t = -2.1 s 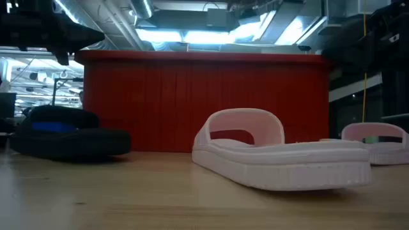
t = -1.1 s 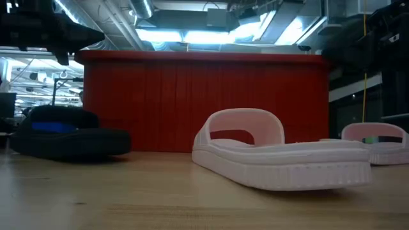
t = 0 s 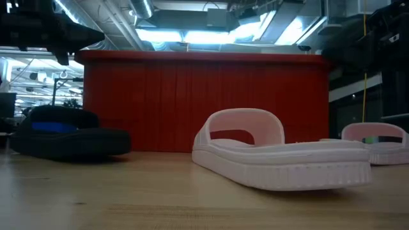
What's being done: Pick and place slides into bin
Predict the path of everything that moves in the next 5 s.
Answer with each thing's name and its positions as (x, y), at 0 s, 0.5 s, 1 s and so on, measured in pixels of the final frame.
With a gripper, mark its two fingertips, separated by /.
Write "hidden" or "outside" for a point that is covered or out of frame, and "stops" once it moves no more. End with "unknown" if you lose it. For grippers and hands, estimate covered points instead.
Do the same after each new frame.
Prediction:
robot's left gripper: (103, 36)/(103, 36) (103, 36)/(103, 36) (103, 36)/(103, 36) (103, 36)/(103, 36) (103, 36)/(103, 36) (103, 36)/(103, 36) (103, 36)/(103, 36) (103, 34)/(103, 34) (103, 34)/(103, 34) (103, 29)/(103, 29) outside
robot's right gripper: (320, 50)/(320, 51) (320, 51)/(320, 51) (320, 50)/(320, 51) (320, 51)/(320, 51) (320, 51)/(320, 51) (320, 51)/(320, 51) (320, 51)/(320, 51) (320, 51)/(320, 51) (320, 50)/(320, 51) (321, 48)/(320, 49) (339, 0)/(337, 1)

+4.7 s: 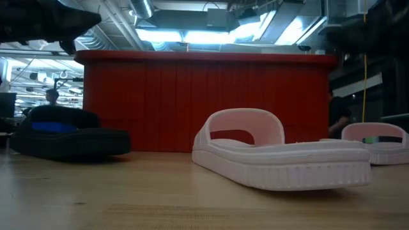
robot's left gripper: (100, 17)/(100, 17) (99, 4)/(99, 4) (108, 12)/(108, 12) (107, 5)/(107, 5) (109, 8)/(109, 8) (110, 10)/(110, 10) stops
robot's right gripper: (327, 26)/(326, 27) (336, 10)/(335, 11) (334, 10)/(334, 10) (316, 5)/(316, 5) outside (354, 31)/(354, 31) (385, 66)/(385, 66) (379, 73)/(380, 74) (381, 75)/(385, 77) (381, 94)/(389, 94) (371, 117)/(380, 114)

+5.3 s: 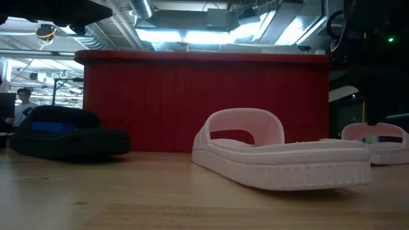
pink slide sandal: (371, 146) (371, 146) (371, 146) (371, 146) (373, 146) (373, 146) (376, 142) (384, 120) (382, 116) (366, 108) (346, 63)
robot's left gripper: (111, 13)/(111, 13) (111, 13)/(111, 13) (111, 13)/(111, 13) (111, 13)/(111, 13) (111, 13)/(111, 13) (111, 13)/(111, 13) (111, 12)/(111, 12) (112, 6)/(112, 6) (110, 15)/(110, 15) (104, 19)/(104, 19) (104, 19)/(104, 19)
robot's right gripper: (369, 124)/(379, 119) (369, 133)/(379, 125) (371, 131)/(381, 123) (370, 131)/(380, 124) (375, 128)/(378, 125) (376, 127)/(377, 126) (378, 123)/(378, 122) (379, 106)/(379, 106) (375, 98)/(375, 98) (364, 90)/(364, 90) (331, 38)/(331, 38)

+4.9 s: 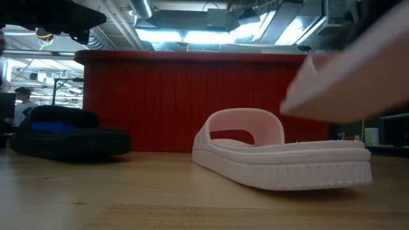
pink slide sandal: (355, 75) (311, 14) (286, 5) (275, 5) (279, 13) (282, 17) (278, 25) (275, 30) (275, 39) (274, 54) (273, 67)
robot's left gripper: (104, 19)/(104, 19) (104, 19)/(104, 19) (102, 7)/(102, 7) (102, 3)/(102, 3) (102, 4)/(102, 4) (110, 3)/(110, 3) (112, 4)/(112, 4) (112, 5)/(112, 5) (114, 11)/(114, 11) stops
robot's right gripper: (338, 58)/(338, 58) outside outside outside outside outside (278, 15)/(278, 15) (274, 16)/(274, 16) (276, 26)/(276, 26) (270, 39)/(270, 39) (266, 53)/(266, 53)

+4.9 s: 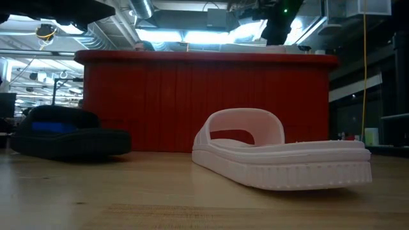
robot's right gripper: (266, 52)/(266, 51) (266, 55)/(266, 55) (267, 66)/(268, 66) (268, 83)/(268, 82) (269, 97)/(269, 97) (268, 99)/(268, 99) (268, 99)/(268, 99) (267, 101)/(267, 101) (266, 109)/(266, 108) (268, 110)/(268, 109) (271, 112)/(271, 111)

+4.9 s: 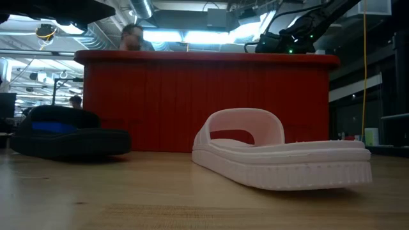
robot's left gripper: (114, 12)/(114, 12) (114, 12)/(114, 12) (114, 12)/(114, 12) (114, 12)/(114, 12) (114, 12)/(114, 12) (114, 11)/(114, 11) (114, 12)/(114, 12) (114, 13)/(114, 12) outside stops
robot's right gripper: (271, 111)/(271, 111) (271, 112)/(271, 111) (271, 112)/(271, 111) (271, 113)/(271, 109) (264, 101)/(265, 97) (259, 87)/(259, 86) (247, 51)/(247, 51) (245, 24)/(245, 24) outside (257, 10)/(257, 11) (254, 23)/(254, 23)

